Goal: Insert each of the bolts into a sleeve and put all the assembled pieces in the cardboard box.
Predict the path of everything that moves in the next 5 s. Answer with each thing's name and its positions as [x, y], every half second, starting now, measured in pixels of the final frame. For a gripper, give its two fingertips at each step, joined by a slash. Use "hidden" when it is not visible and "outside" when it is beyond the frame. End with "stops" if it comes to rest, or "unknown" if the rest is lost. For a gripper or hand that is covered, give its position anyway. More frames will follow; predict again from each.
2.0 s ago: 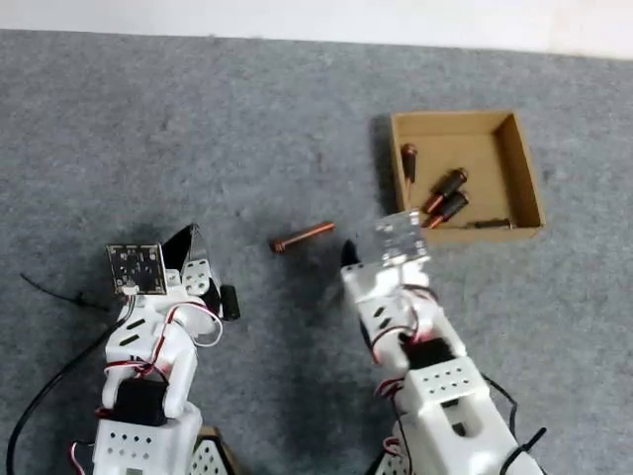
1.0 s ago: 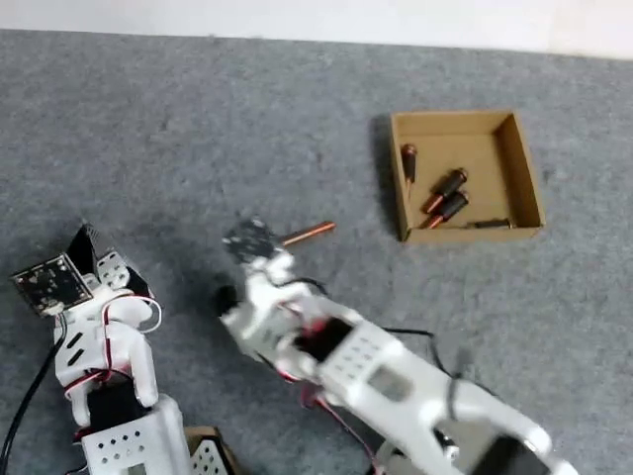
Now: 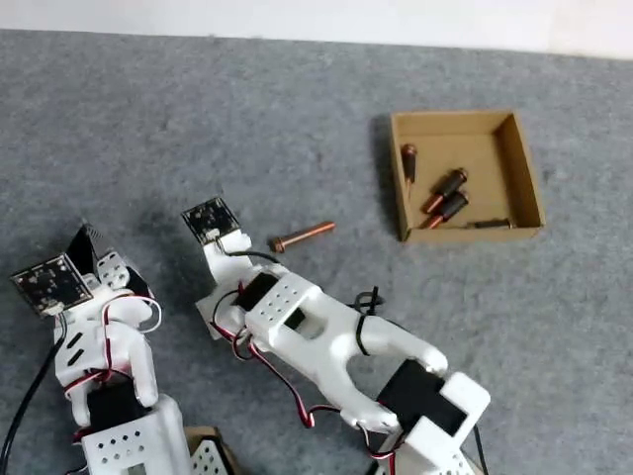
right gripper: [217, 300]/[245, 289] [217, 302]/[246, 294] [217, 304]/[246, 297] [217, 305]/[245, 298] [218, 306]/[242, 298] [219, 306]/[238, 299] [219, 306]/[238, 299] [222, 302]/[240, 295] [263, 250]/[282, 245] [313, 231]/[332, 228] [367, 234]/[387, 233]

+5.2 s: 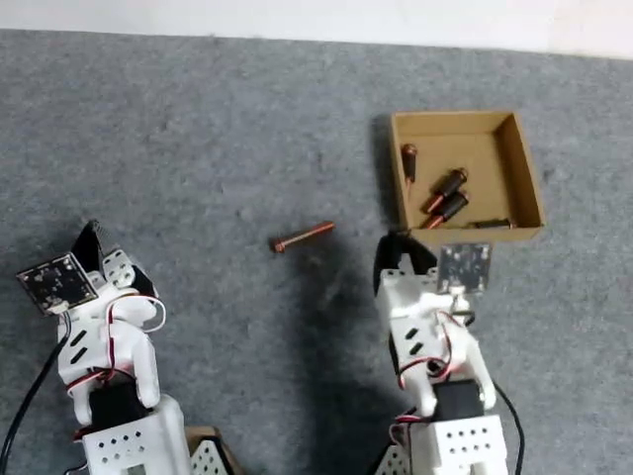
black sleeve: [401, 242] [431, 231] [456, 230] [454, 233] stops
copper bolt: [303, 237] [303, 237] [303, 237] [303, 237] [303, 237] [303, 237] [303, 237] [303, 237] [303, 237] [285, 247] [267, 258]
left gripper: [91, 222]/[97, 223] [91, 222]/[97, 223] [113, 214]/[119, 217] [178, 224]/[195, 228] [228, 230]/[250, 237] [254, 228]/[276, 241] [280, 226]/[301, 245] [283, 228]/[298, 247] [288, 236]/[293, 245] [270, 245]/[274, 256] [253, 255]/[256, 266]
right gripper: [389, 236]/[408, 235] [421, 223]/[441, 224] [447, 221]/[466, 223] [445, 224]/[464, 226] stops

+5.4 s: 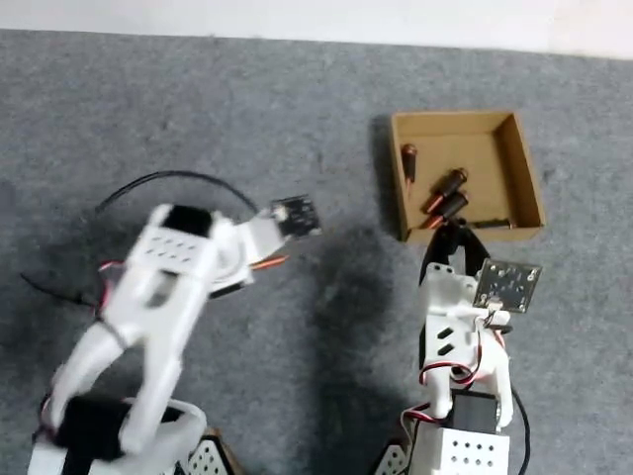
copper bolt: [253, 266] [179, 272] [178, 275] [178, 275] [178, 275] [178, 275] [178, 275] [178, 274] [177, 274] [173, 277] [158, 271]
left gripper: [238, 263]/[241, 274] [164, 268]/[167, 280] [164, 272]/[167, 283] [155, 270]/[166, 271] [146, 267]/[165, 259] [137, 264]/[163, 246] [156, 282]/[177, 258] [168, 295]/[178, 268] [168, 286]/[171, 267] [162, 281]/[166, 268] [143, 268]/[149, 259]

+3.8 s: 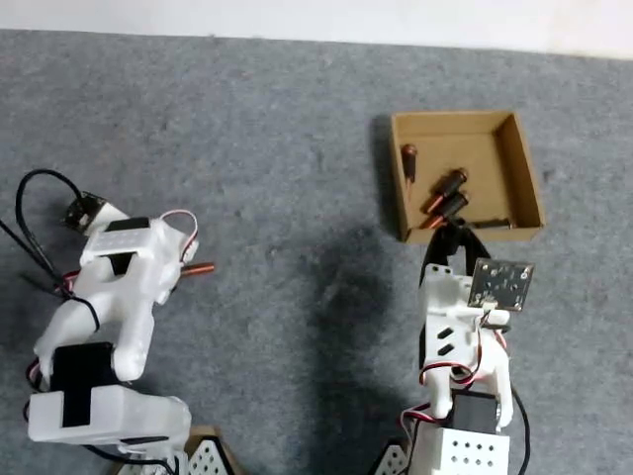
black sleeve: [453, 236] [453, 236] [453, 236] [453, 236] [453, 236] [422, 238] [353, 251] [332, 262] [315, 270] stops
copper bolt: [178, 273] [175, 276] [171, 278] [137, 259] [104, 240] [140, 245] [216, 215] [246, 220] [273, 228] [288, 245] [303, 262]
left gripper: [170, 288]/[173, 266] [164, 283]/[168, 268] [158, 278]/[163, 269] [119, 252]/[127, 243] [80, 227]/[90, 218] [123, 233]/[132, 222] [201, 203]/[212, 192] [232, 208]/[244, 198] [259, 216]/[273, 206] [273, 232]/[287, 223] [287, 248]/[302, 239]
right gripper: [444, 226]/[464, 228] [444, 226]/[464, 228] [444, 226]/[464, 228] [444, 226]/[464, 228] [444, 226]/[464, 228] [411, 231]/[433, 229] [341, 247]/[361, 237] [319, 259]/[338, 247] [302, 268]/[320, 255] stops

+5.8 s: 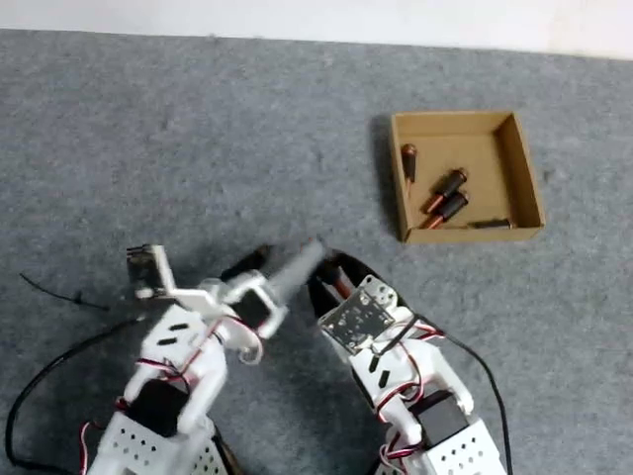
black sleeve: [325, 268] [339, 261] [357, 254] [374, 247] [395, 239] [395, 239] [394, 246] [398, 263] [430, 247] [434, 236] hidden
copper bolt: [327, 271] [341, 264] [358, 257] [375, 250] [396, 242] [396, 242] [395, 249] [398, 266] [430, 250] [453, 212] [482, 172]
left gripper: [268, 247]/[318, 240] [224, 228]/[264, 202] [221, 232]/[244, 220] [218, 237]/[225, 238] [203, 249]/[209, 251] [200, 253]/[206, 255] [202, 260]/[208, 262] [217, 288]/[223, 291] stops
right gripper: [313, 266]/[332, 252] [326, 258]/[345, 245] [344, 250]/[364, 239] [362, 241]/[383, 233] [384, 232]/[405, 226] [384, 232]/[405, 226] [383, 239]/[405, 233] [387, 259]/[408, 254] [419, 241]/[441, 237] [443, 203]/[464, 206] [476, 176]/[496, 183]

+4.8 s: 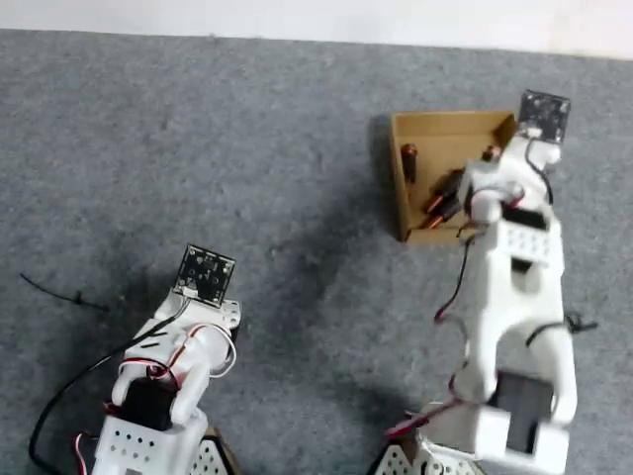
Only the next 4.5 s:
copper bolt: [482, 172] hidden hidden hidden hidden [482, 208] stops
left gripper: [217, 288]/[223, 291] [217, 288]/[223, 291] [217, 288]/[223, 291] [217, 288]/[223, 291] [217, 288]/[223, 291] [217, 288]/[223, 291] [217, 288]/[223, 291] [211, 308]/[217, 311] [193, 351]/[199, 353] [173, 346]/[179, 347]
right gripper: [474, 164]/[494, 171] [479, 194]/[500, 202] [465, 204]/[493, 210] [450, 214]/[485, 219] [436, 225]/[477, 228] [433, 232]/[473, 235] [421, 271]/[443, 272] [408, 326]/[417, 327] stops

